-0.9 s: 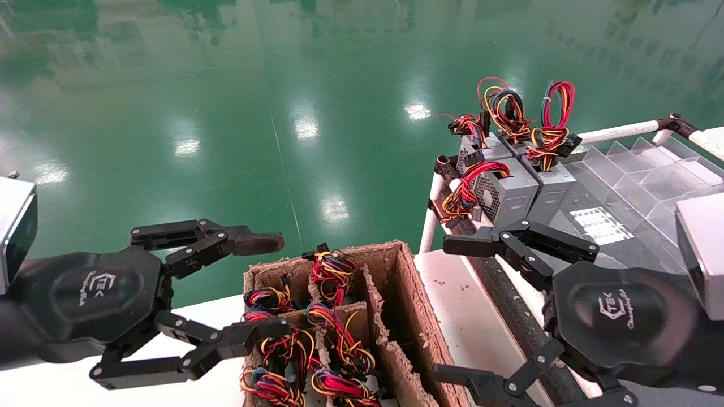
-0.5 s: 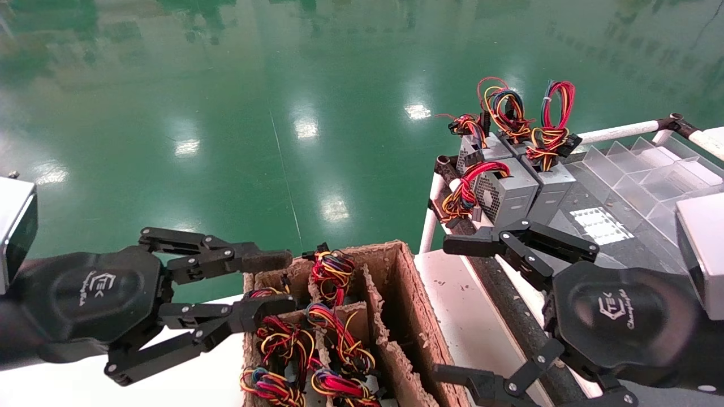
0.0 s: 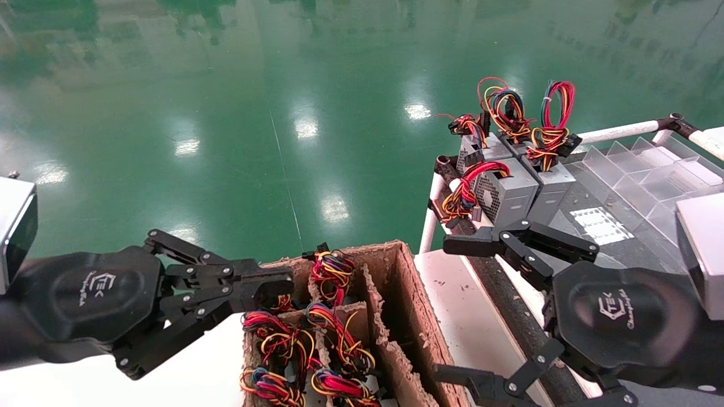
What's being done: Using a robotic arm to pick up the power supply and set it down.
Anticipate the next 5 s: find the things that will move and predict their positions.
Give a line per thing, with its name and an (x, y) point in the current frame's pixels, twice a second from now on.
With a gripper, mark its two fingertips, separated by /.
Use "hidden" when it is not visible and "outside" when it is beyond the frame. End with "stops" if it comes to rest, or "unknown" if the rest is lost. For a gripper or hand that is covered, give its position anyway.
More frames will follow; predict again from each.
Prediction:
grey power supply with coloured cables: (355, 399) (355, 399) (355, 399) (355, 399) (355, 399) (355, 399) (355, 399) (360, 389) (400, 321) (501, 205) (591, 208)
robot's left gripper: (294, 286)/(294, 273) (295, 283)/(294, 275) (293, 296)/(292, 263) (283, 325)/(283, 241) (273, 343)/(274, 230) stops
robot's right gripper: (437, 370)/(443, 268) (435, 370)/(442, 269) (414, 367)/(426, 280) outside/(364, 355) outside/(347, 370) outside/(340, 376) outside/(336, 385) (341, 365)/(343, 357) (411, 216)/(414, 210) (556, 100)/(560, 94) (643, 114)/(647, 110)

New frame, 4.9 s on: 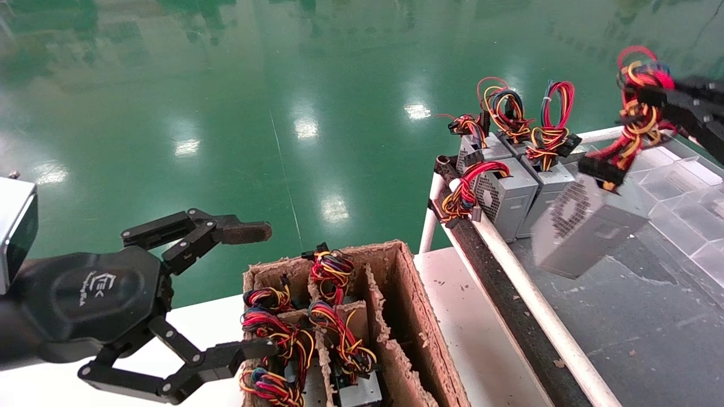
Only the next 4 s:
grey power supply with coloured cables: (593, 211) (583, 194) (572, 176) (562, 158) (554, 155) (546, 151) stops
robot's right gripper: (633, 110)/(638, 105) (641, 119)/(645, 115) (603, 99)/(607, 96) (569, 85)/(573, 82) (544, 75)/(548, 72) (534, 84)/(538, 81) (535, 84)/(542, 79) (524, 71)/(546, 55) (518, 50)/(555, 26)

